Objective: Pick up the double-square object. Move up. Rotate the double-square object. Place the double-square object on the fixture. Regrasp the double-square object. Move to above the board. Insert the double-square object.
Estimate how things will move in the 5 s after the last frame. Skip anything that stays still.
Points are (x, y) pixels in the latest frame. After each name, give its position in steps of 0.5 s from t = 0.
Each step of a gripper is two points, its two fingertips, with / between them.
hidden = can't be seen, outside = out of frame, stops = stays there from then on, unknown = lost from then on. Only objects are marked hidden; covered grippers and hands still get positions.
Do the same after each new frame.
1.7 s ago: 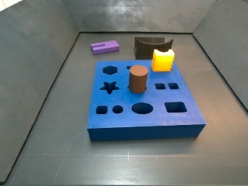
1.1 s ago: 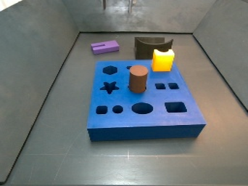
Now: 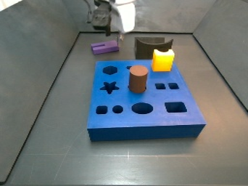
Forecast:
purple double-square block: (105, 47) (105, 47) (105, 47) (105, 47) (105, 47) (105, 47) (104, 47) (104, 44) (104, 37) (101, 30) (98, 30)
gripper: (121, 46)/(110, 38) (124, 46)/(116, 36) (121, 46)/(115, 36) (118, 47)/(112, 38) (115, 53)/(109, 44) (112, 51)/(110, 47) (112, 51)/(109, 46) (112, 49)/(110, 45) (112, 40)/(109, 36) (108, 34)/(105, 31) (106, 35)/(105, 31)

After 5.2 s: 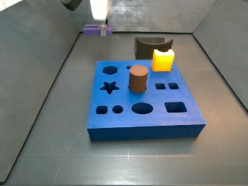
purple double-square block: (98, 30) (99, 29) (101, 28) (103, 28) (104, 28) (104, 31) (105, 38) (105, 43) stops
gripper: (105, 35)/(106, 31) (103, 34)/(108, 31) (102, 34)/(109, 31) (101, 34)/(110, 32) (101, 33)/(110, 32) (100, 34)/(110, 34) (101, 43)/(110, 43) (96, 45)/(116, 45) (95, 35)/(116, 35) (94, 24)/(116, 23) (94, 28)/(115, 25)

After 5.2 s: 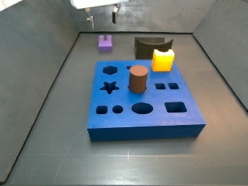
gripper: (95, 28)/(114, 24) (97, 30)/(112, 24) (101, 30)/(109, 23) (104, 30)/(105, 23) (108, 30)/(102, 23) (112, 29)/(98, 24) (114, 28)/(96, 25) (116, 27)/(94, 26) (115, 29)/(93, 29) (115, 39)/(94, 38) (115, 46)/(95, 45)

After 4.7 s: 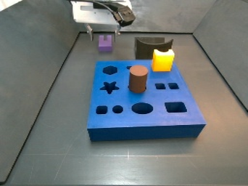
purple double-square block: (105, 43) (105, 43) (105, 40) (104, 30) (103, 18) (103, 9) hidden hidden hidden hidden (145, 2)
gripper: (115, 42)/(95, 41) (115, 48)/(95, 47) (110, 46)/(101, 45) (110, 34)/(100, 34) (110, 23)/(100, 23) (109, 10)/(99, 10) outside outside outside outside (152, 4)/(140, 5)

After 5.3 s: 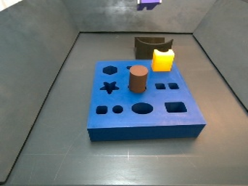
purple double-square block: (149, 3) (150, 15) (152, 27) (153, 37) (153, 42) stops
gripper: (157, 4)/(144, 5) (164, 5)/(151, 5) (161, 23)/(150, 23) (160, 41)/(150, 41) (164, 44)/(145, 44) (169, 33)/(145, 33) (173, 15)/(147, 15) (178, 3)/(150, 0) (178, 2)/outside (177, 2)/outside outside

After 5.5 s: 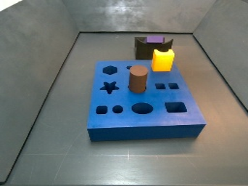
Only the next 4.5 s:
purple double-square block: (153, 43) (153, 43) (153, 43) (153, 43) (153, 43) (153, 43) (153, 39) (158, 21) (161, 5) (160, 0)
gripper: outside outside (171, 1)/(144, 0) (166, 20)/(141, 20) (164, 34)/(141, 35) (164, 41)/(142, 42) (159, 39)/(149, 39) (164, 20)/(153, 21) outside/(157, 0) outside

